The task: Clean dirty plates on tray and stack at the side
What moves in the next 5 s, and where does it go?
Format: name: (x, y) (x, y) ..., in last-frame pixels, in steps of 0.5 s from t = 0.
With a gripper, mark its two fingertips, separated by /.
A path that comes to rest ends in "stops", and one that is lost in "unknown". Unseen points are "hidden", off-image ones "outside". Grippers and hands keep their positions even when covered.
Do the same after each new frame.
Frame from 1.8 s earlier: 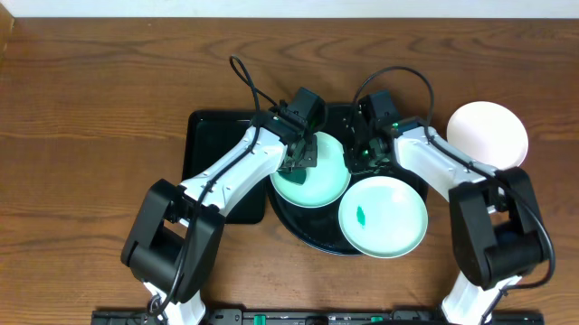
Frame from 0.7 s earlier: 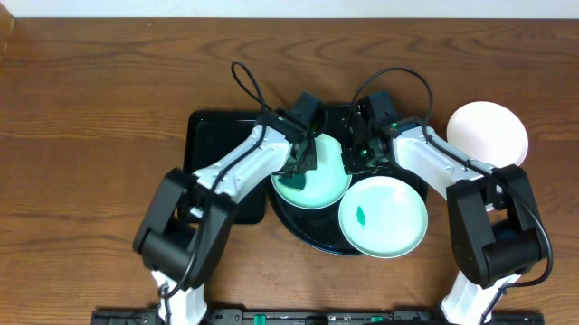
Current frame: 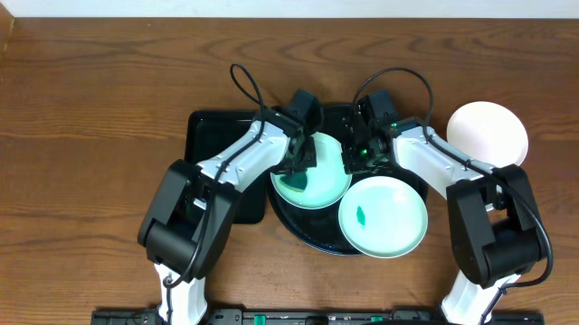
robot's left gripper: (299, 166)/(301, 166) (317, 164)/(319, 163) (294, 153)/(296, 153) (289, 159)/(291, 159) (286, 164)/(295, 164) (283, 165)/(293, 164) (283, 164)/(293, 163) (285, 165)/(291, 164) (291, 166)/(293, 166) (310, 169)/(312, 169) (302, 156)/(304, 156)

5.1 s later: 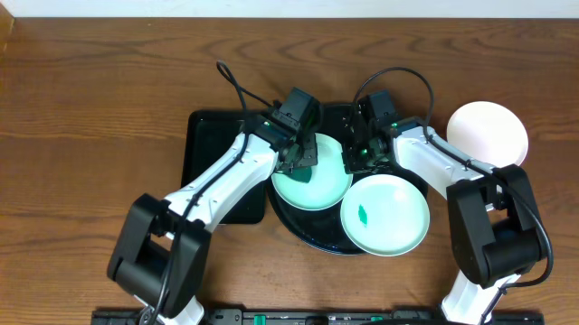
green sponge: (299, 162) (296, 169) (307, 173) (308, 172) (287, 160) (283, 166) (290, 163) (296, 161) (280, 163) (250, 169) (220, 175)
robot's left gripper: (298, 156)/(300, 156) (296, 166)/(297, 166) (316, 172)/(318, 172) (317, 168)/(319, 167) (287, 156)/(289, 156) (283, 165)/(285, 165) (308, 169)/(310, 169) (316, 171)/(318, 171) (233, 143)/(235, 143) (206, 168)/(207, 168) (208, 174)/(210, 174)

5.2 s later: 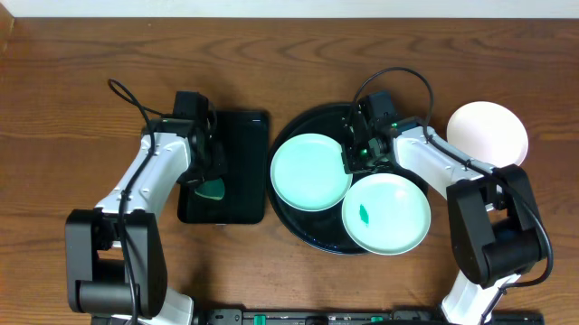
mint green plate: (311, 172) (311, 172) (311, 172) (311, 172) (311, 172) (315, 171) (328, 167) (335, 166) (339, 162) (325, 139) (290, 127)
robot's left gripper: (209, 174)/(211, 173) (209, 178)/(215, 176) (201, 167)/(216, 164) (143, 149)/(170, 135) (137, 155)/(169, 137) stops
robot's right gripper: (346, 163)/(346, 163) (346, 163)/(346, 163) (346, 163)/(346, 163) (345, 163)/(346, 163) (343, 163)/(347, 162) (348, 163)/(348, 163) (368, 158)/(368, 158) (373, 157)/(373, 157) (376, 163)/(376, 163) (368, 126)/(368, 126) (321, 122)/(321, 122)

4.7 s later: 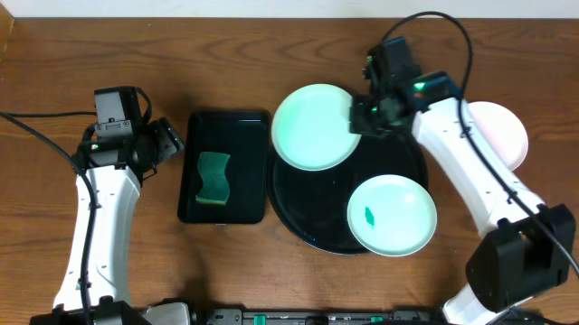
mint green plate: (317, 127) (276, 126) (247, 126) (239, 127) (237, 119) (224, 99) (214, 81) (212, 80) (212, 83) stops
robot's right gripper: (355, 123)/(355, 123) (307, 121)/(307, 121) (291, 118)/(291, 118) (278, 119)/(278, 119) (276, 105)/(276, 105) (257, 92)/(257, 92) (241, 73)/(241, 73) (231, 77)/(231, 77) stops

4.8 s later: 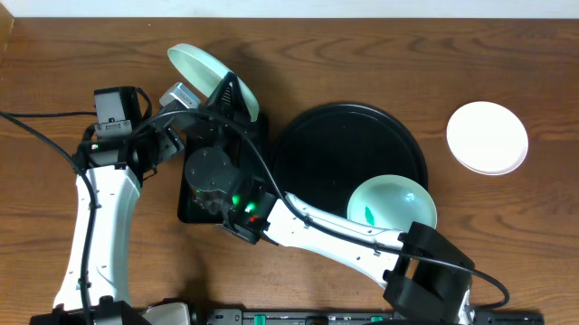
mint green plate: (214, 83) (219, 86) (225, 92) (239, 112) (247, 129) (252, 137) (254, 138) (252, 129) (259, 113) (332, 100) (426, 104)
robot's right gripper: (233, 77)/(233, 77) (233, 78)/(233, 78) (242, 83)/(242, 83) (253, 102)/(253, 102) (262, 118)/(262, 118) (263, 123)/(263, 123) (269, 128)/(269, 128) (269, 118)/(269, 118) (291, 101)/(291, 101) (375, 97)/(375, 97) (478, 115)/(478, 115)

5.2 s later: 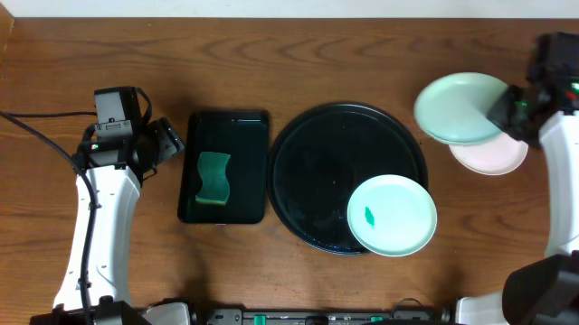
mint green plate: (463, 108) (489, 139) (498, 148) (495, 141) (488, 138) stops
robot's right gripper: (513, 126)/(513, 126) (543, 169)/(543, 169) (533, 174)/(533, 174) (529, 164)/(529, 164) (515, 163)/(524, 175) (497, 150)/(519, 171) (438, 171)/(471, 182) (430, 217)/(463, 227) (428, 225)/(448, 233) (429, 216)/(441, 221) (424, 227)/(428, 228)

